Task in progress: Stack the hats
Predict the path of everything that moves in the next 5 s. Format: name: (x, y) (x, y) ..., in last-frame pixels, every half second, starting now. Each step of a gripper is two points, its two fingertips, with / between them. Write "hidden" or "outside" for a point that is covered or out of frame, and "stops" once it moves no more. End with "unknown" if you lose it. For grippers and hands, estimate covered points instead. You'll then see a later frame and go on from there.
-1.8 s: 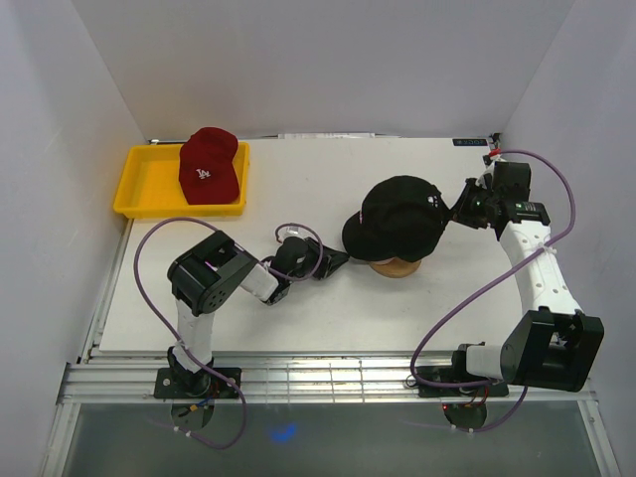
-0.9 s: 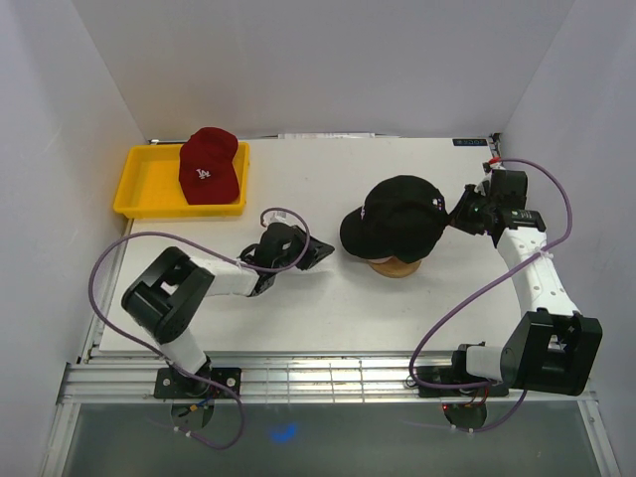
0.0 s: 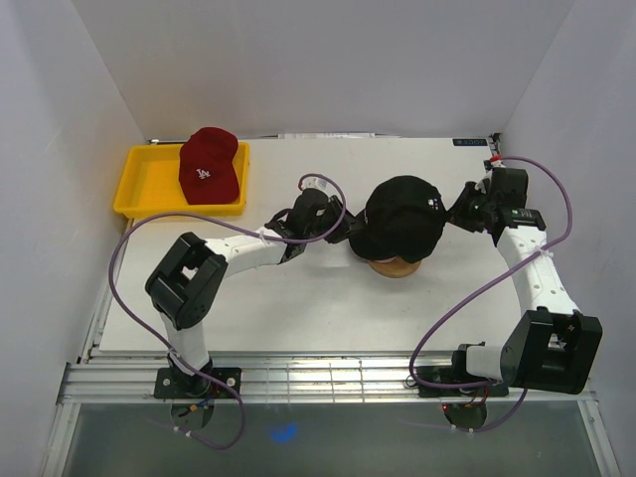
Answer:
robot's left gripper: (360, 230)/(365, 227) (366, 227)/(370, 225) (366, 227)/(370, 225) (364, 230)/(367, 228) (359, 240)/(362, 238) (353, 246)/(357, 244) (352, 241)/(356, 239) (332, 211)/(342, 206) (198, 136)/(221, 117) (183, 147)/(205, 132) (186, 156)/(203, 146)
robot's right gripper: (445, 217)/(448, 218) (442, 219)/(445, 220) (440, 220)/(443, 221) (441, 222)/(444, 223) (440, 222)/(452, 228) (444, 204)/(468, 217) (452, 199)/(478, 214) (466, 193)/(494, 211) (451, 188)/(476, 202) (435, 182)/(460, 193) (434, 181)/(458, 192)

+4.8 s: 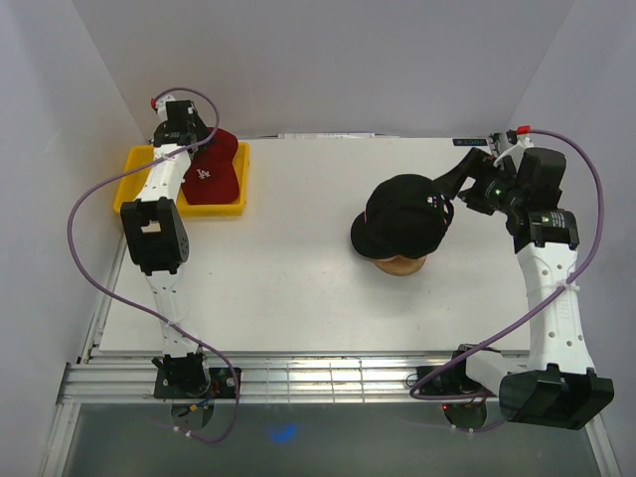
red baseball cap: (209, 166) (210, 166) (213, 158) (255, 138) (315, 152) (370, 191) (389, 201) (404, 210) (398, 210) stops
robot's left gripper: (183, 156)/(204, 143) (196, 152)/(196, 152) (199, 138)/(199, 138) (209, 72)/(209, 72) (309, 138)/(309, 138) (350, 161)/(350, 161) (385, 156)/(385, 156) (390, 191)/(390, 191) (380, 195)/(380, 195) stops
robot's right gripper: (434, 181)/(458, 192) (433, 182)/(457, 192) (432, 182)/(455, 192) (429, 178)/(451, 189) (434, 150)/(457, 161) (431, 151)/(452, 163) (431, 154)/(452, 168) (434, 164)/(456, 177) (438, 184)/(457, 194) (443, 202)/(456, 208) (444, 206)/(455, 211)

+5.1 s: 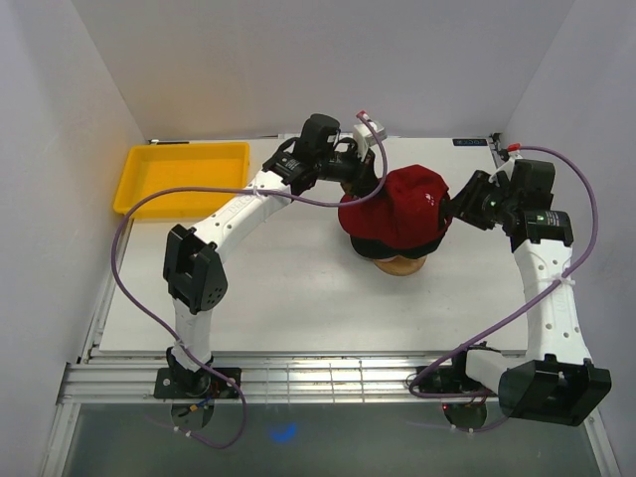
robot's left gripper: (384, 192)/(384, 192) (384, 191)/(384, 191) (384, 189)/(384, 189) (385, 191)/(385, 191) (379, 205)/(379, 205) (365, 199)/(376, 207) (320, 201)/(335, 201) (324, 225)/(334, 215) (337, 228)/(342, 215) (342, 227)/(345, 215) (346, 224)/(348, 216)
robot's right gripper: (444, 207)/(454, 212) (450, 207)/(455, 209) (458, 187)/(460, 188) (458, 193)/(458, 193) (456, 195)/(456, 195) (454, 198)/(454, 198) stops

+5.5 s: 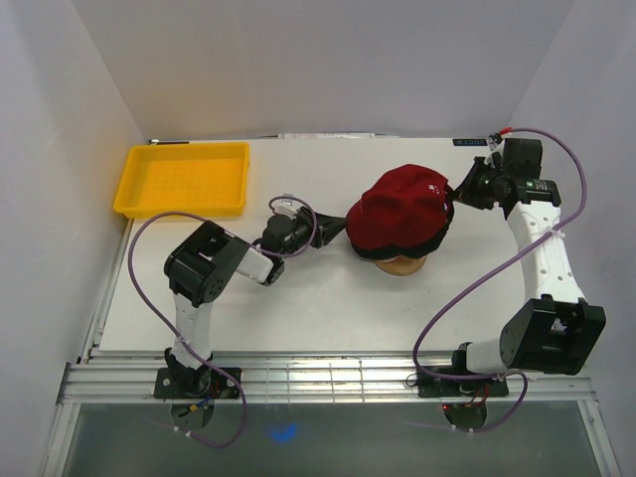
robot's left gripper: (346, 223)/(347, 220) (352, 229)/(352, 227) (352, 234)/(354, 227) (355, 234)/(356, 229) (354, 234)/(355, 231) (353, 240)/(353, 237) (353, 243)/(354, 241) (350, 248)/(350, 248) (344, 236)/(351, 228) (342, 241)/(353, 226) (351, 235)/(355, 226)

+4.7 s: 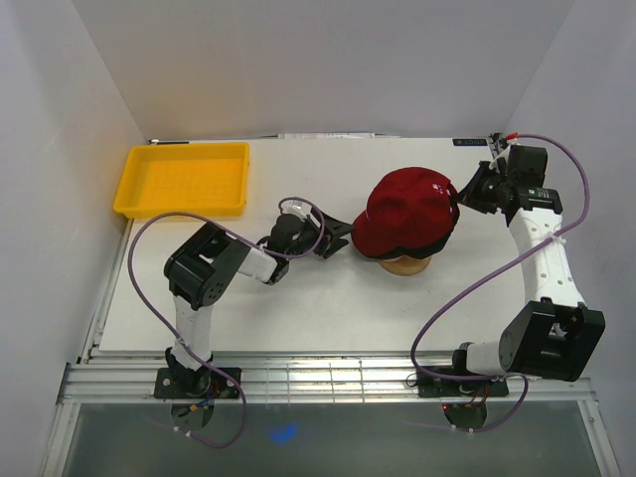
robot's left gripper: (348, 240)/(355, 227) (352, 235)/(356, 225) (356, 233)/(357, 228) (355, 231)/(355, 228) (354, 237)/(355, 234) (351, 245)/(352, 243) (349, 237)/(349, 237) (340, 222)/(341, 221) (354, 172)/(363, 168) (383, 185)/(397, 185) (388, 190)/(402, 191)
robot's right gripper: (457, 198)/(457, 198) (456, 198)/(456, 198) (456, 199)/(456, 199) (456, 199)/(456, 199) (459, 204)/(459, 204) (459, 209)/(459, 209) (455, 201)/(456, 201) (450, 174)/(461, 181) (467, 167)/(480, 176) (456, 205)/(466, 213) (454, 210)/(463, 221)

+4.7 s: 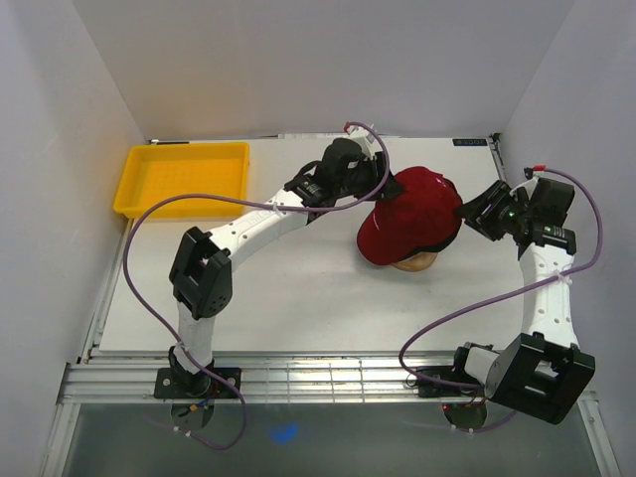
robot's left gripper: (387, 189)/(401, 189) (389, 191)/(403, 192) (389, 192)/(403, 192) (389, 192)/(402, 193) (389, 192)/(402, 192) (389, 192)/(403, 193) (390, 193)/(403, 194) (391, 195)/(404, 195) (391, 196)/(404, 195) (384, 198)/(399, 197) (371, 191)/(388, 191)
robot's right gripper: (455, 209)/(466, 219) (456, 213)/(461, 218) (458, 225)/(459, 226) (464, 214)/(472, 225) (454, 197)/(470, 213) (451, 201)/(457, 208) (458, 203)/(459, 205) (457, 212)/(459, 214) (455, 215)/(463, 222) (454, 212)/(470, 226) (459, 201)/(476, 217)

